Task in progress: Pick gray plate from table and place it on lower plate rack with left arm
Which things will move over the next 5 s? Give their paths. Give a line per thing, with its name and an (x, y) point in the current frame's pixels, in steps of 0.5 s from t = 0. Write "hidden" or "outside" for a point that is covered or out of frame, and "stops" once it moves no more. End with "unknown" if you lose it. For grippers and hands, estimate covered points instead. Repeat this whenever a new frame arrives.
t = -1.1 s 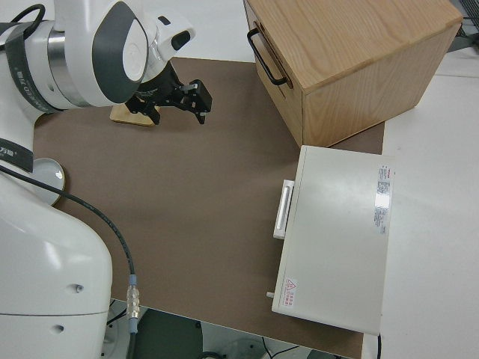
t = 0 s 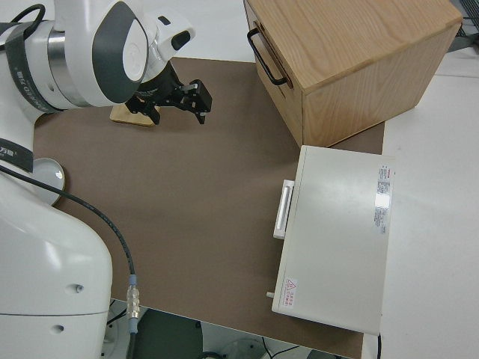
gray plate: (39, 183) (39, 183) (39, 183) (39, 183) (39, 183) (39, 182) (39, 180) (39, 178) (38, 176) (28, 168) hidden

